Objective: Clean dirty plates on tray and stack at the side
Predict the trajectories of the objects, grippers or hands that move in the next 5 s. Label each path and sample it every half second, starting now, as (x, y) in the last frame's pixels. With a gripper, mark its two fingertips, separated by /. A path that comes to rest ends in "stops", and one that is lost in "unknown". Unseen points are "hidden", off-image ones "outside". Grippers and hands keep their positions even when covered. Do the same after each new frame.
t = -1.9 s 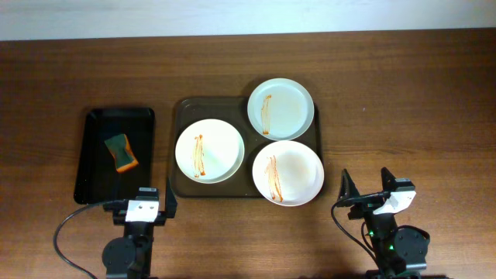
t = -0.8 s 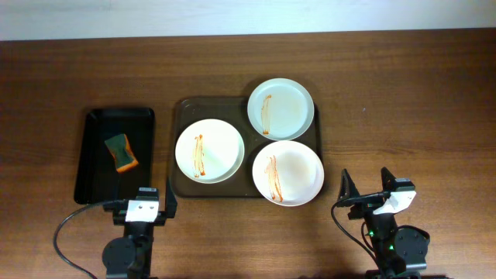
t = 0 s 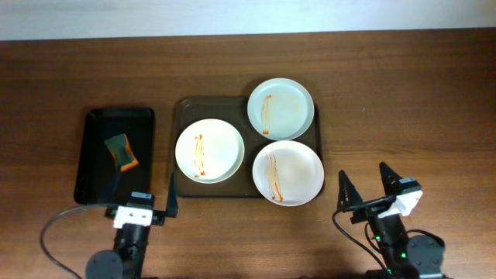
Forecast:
green and orange sponge: (122, 153) (122, 153) (122, 153) (122, 153) (122, 153) (122, 153) (122, 153) (123, 155) (129, 144) (178, 124) (206, 157)
robot's left gripper: (123, 164)/(171, 171) (114, 138)/(167, 150) (128, 115)/(172, 121) (114, 111)/(154, 102) (101, 115)/(141, 104) (110, 138)/(142, 128) (112, 160)/(138, 151) (118, 158)/(127, 155) (130, 147)/(130, 147) (179, 124)/(179, 124) (210, 162)/(210, 162)
robot's right gripper: (342, 171)/(379, 163) (329, 138)/(363, 132) (279, 121)/(311, 122) (229, 134)/(254, 129) (237, 148)/(244, 147) (239, 147)/(239, 147) (239, 147)/(239, 147) (239, 147)/(239, 147) (239, 147)/(239, 147) (242, 144)/(243, 144) (243, 145)/(243, 145)

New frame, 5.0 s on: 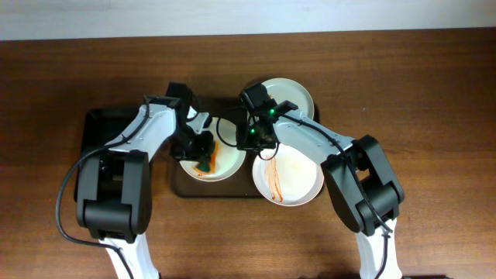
green and orange sponge: (206, 157) (207, 134) (188, 156) (199, 139) (206, 143) (188, 144) (155, 135) (121, 125) stops
cream plate: (212, 150) (212, 141) (210, 149) (211, 143) (211, 144) (215, 137) (223, 123) (231, 109) (275, 105) (342, 119) (363, 135)
robot's left gripper: (210, 162)/(210, 162) (207, 131)/(207, 131) (186, 158)/(186, 158) (204, 139)/(204, 139) (218, 150)/(218, 150) (185, 129)/(185, 129) (123, 122)/(123, 122) (119, 120)/(119, 120) stops
robot's right gripper: (243, 145)/(243, 145) (243, 144)/(244, 144) (242, 146)/(242, 146) (244, 145)/(244, 145) (244, 144)/(244, 145) (243, 145)/(243, 146) (262, 136)/(262, 136) (254, 113)/(255, 113) (272, 108)/(272, 108) (385, 132)/(385, 132) (383, 149)/(403, 162)

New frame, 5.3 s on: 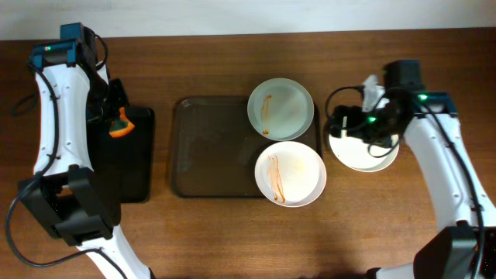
green and orange sponge: (120, 123) (121, 119) (121, 120) (121, 120) (121, 120) (113, 110) (143, 96) (151, 93) stops
robot's left gripper: (119, 118)/(119, 118) (120, 114)/(120, 114) (120, 115)/(120, 115) (120, 115)/(120, 115) (120, 115)/(120, 115) (117, 111)/(117, 111) (151, 94)/(151, 94) (151, 89)/(151, 89) (151, 86)/(151, 86) (151, 92)/(151, 92) (151, 92)/(151, 92)
robot's right gripper: (329, 128)/(362, 136) (312, 133)/(345, 138) (312, 133)/(345, 138) (312, 133)/(345, 138) (312, 133)/(345, 138) (311, 119)/(343, 124) (318, 167)/(345, 175) (313, 159)/(347, 168) (313, 158)/(347, 168) (316, 155)/(342, 163) (319, 170)/(329, 173)

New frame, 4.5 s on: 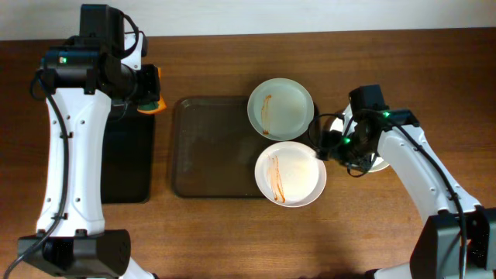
green and orange sponge: (151, 93) (151, 93) (151, 93) (155, 98) (188, 132) (210, 161) (212, 147) (208, 155) (205, 163) (203, 153) (203, 149)
pale pink plate: (291, 174) (290, 173) (290, 172) (282, 170) (229, 160) (226, 159) (226, 159) (224, 162) stops
robot's left gripper: (151, 92)/(151, 92) (151, 92)/(151, 92) (151, 92)/(151, 92) (151, 92)/(151, 92) (186, 130)/(186, 130) (211, 161)/(211, 161) (212, 149)/(212, 149) (223, 171)/(223, 171) (203, 164)/(203, 164) (206, 148)/(206, 148) (198, 142)/(198, 142)
robot's right gripper: (316, 155)/(342, 163) (319, 170)/(329, 173) (321, 174)/(326, 175) (318, 174)/(318, 174) (262, 165)/(262, 165) (256, 164)/(256, 164) (256, 165)/(257, 165) stops

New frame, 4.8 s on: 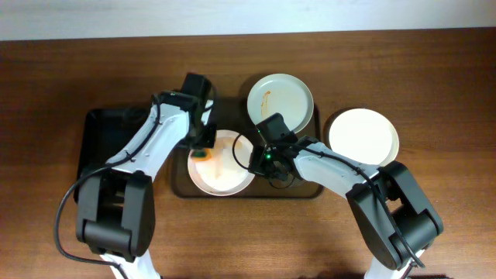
green and orange sponge: (201, 146) (206, 153) (211, 159) (215, 165) (205, 147) (194, 129) (184, 111) stops
pale pink plate: (222, 163) (222, 162) (222, 161) (222, 160) (242, 154) (262, 148) (282, 142) (290, 121) (286, 131) (281, 141) (350, 138)
robot's left gripper: (200, 152)/(200, 152) (214, 150)/(214, 150) (207, 153)/(207, 153) (218, 165)/(218, 165) (186, 110)/(186, 110) stops
robot's right gripper: (254, 168)/(255, 168) (254, 168)/(254, 168) (254, 168)/(254, 168) (254, 168)/(254, 168) (249, 165)/(257, 167) (269, 165)/(270, 165) (316, 142)/(316, 142) (326, 118)/(326, 118) (317, 126)/(317, 126) (316, 132)/(316, 132) (395, 155)/(396, 155)

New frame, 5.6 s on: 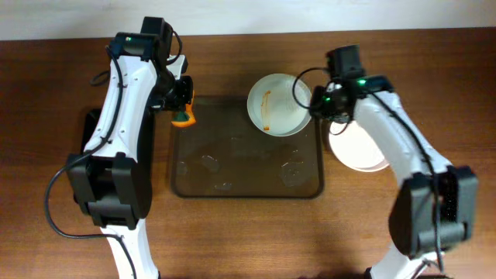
green and orange sponge: (184, 111) (184, 110) (184, 110) (203, 126) (221, 148) (223, 154) (210, 157) (206, 160) (200, 127) (195, 102) (195, 102)
pale blue-grey plate: (281, 105) (263, 128) (246, 146) (234, 146) (231, 147) (229, 150) (227, 155) (226, 157) (272, 150) (310, 136) (319, 102)
robot's left gripper: (184, 108)/(184, 108) (185, 108)/(185, 108) (185, 107)/(185, 107) (203, 124)/(203, 124) (214, 152)/(214, 152) (224, 141)/(224, 141) (228, 146)/(228, 146) (207, 160)/(207, 160) (197, 100)/(197, 100) stops
robot's right gripper: (315, 108)/(327, 111) (294, 136)/(294, 136) (272, 140)/(281, 141) (265, 151)/(265, 151) (262, 151)/(262, 151) (261, 151)/(262, 151) (259, 153)/(259, 153) (258, 154)/(258, 154) (287, 149)/(288, 149) (346, 142)/(346, 142) (337, 121)/(337, 121)

